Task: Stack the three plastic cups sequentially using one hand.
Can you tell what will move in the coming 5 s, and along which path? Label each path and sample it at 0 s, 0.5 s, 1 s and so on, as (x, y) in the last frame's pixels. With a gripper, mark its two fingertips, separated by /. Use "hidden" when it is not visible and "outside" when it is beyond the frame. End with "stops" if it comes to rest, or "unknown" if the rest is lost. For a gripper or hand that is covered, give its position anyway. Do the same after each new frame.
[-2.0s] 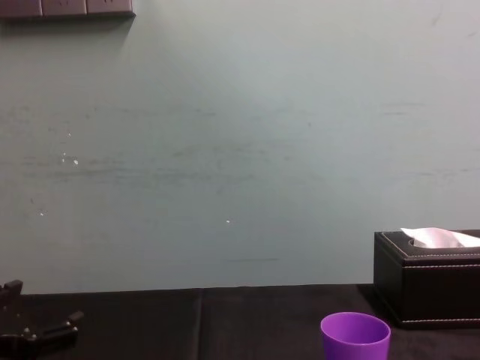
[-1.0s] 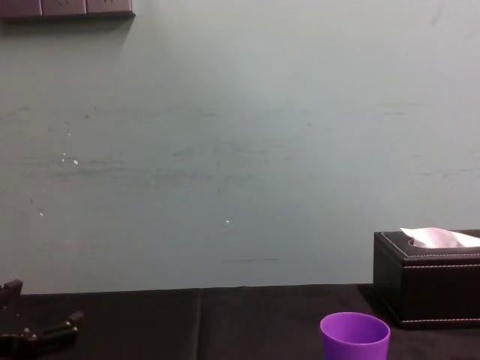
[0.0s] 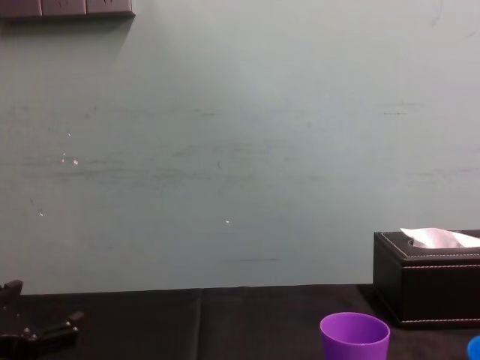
blue plastic cup: (478, 358) (474, 308) (457, 263) (404, 255) (372, 267) (361, 284) (359, 294) (358, 316) (356, 346) stops
right gripper: outside outside (435, 247)/(470, 228) (382, 241)/(422, 224) (350, 254)/(389, 237) (339, 271)/(377, 254) (337, 283)/(375, 264) (335, 286)/(375, 264) (333, 286)/(376, 262) (358, 295)/(397, 269) (422, 315)/(449, 286)

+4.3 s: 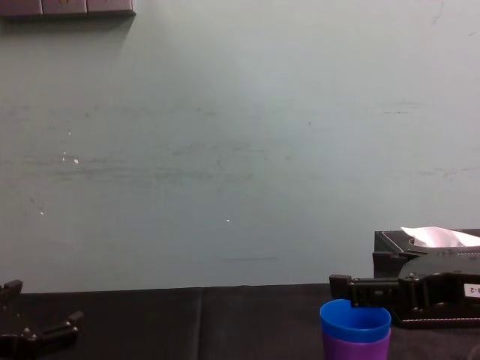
right gripper: (333, 286)/(376, 262) (396, 307)/(428, 279) (460, 327)/(478, 296) outside outside outside outside outside outside outside (383, 358)/(435, 324)

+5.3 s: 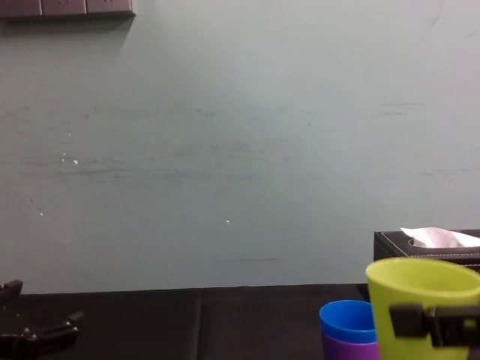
lime green plastic cup: (425, 328) (408, 269) (379, 256) (370, 268) (360, 280) (356, 286) (357, 308) (357, 336) stops
right gripper: (395, 320)/(444, 291) (379, 256)/(425, 234) (352, 245)/(393, 227) (343, 257)/(384, 239) (334, 269)/(375, 251) (331, 275)/(371, 257) (330, 276)/(371, 256) (330, 273)/(373, 249) (355, 246)/(400, 222) (432, 216)/(473, 190) (475, 263)/(478, 234)

